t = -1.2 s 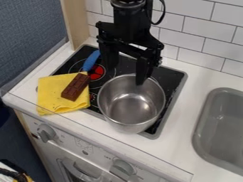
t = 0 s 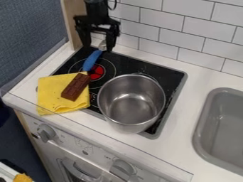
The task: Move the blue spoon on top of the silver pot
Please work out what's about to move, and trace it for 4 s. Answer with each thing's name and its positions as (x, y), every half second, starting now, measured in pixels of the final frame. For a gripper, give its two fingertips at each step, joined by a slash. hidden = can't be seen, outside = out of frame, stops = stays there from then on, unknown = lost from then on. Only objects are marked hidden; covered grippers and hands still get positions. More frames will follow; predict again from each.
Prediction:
blue-handled spoon: (95, 56) (95, 56) (94, 56) (103, 49) (142, 59) (165, 74) (168, 77) stops
black robot gripper: (87, 47)/(110, 52) (88, 53)/(108, 58) (88, 55)/(102, 59) (100, 48)/(110, 51) (137, 59)/(148, 61) (159, 76)/(172, 80) (161, 68)/(179, 74) (162, 54)/(186, 60) (162, 45)/(190, 52)

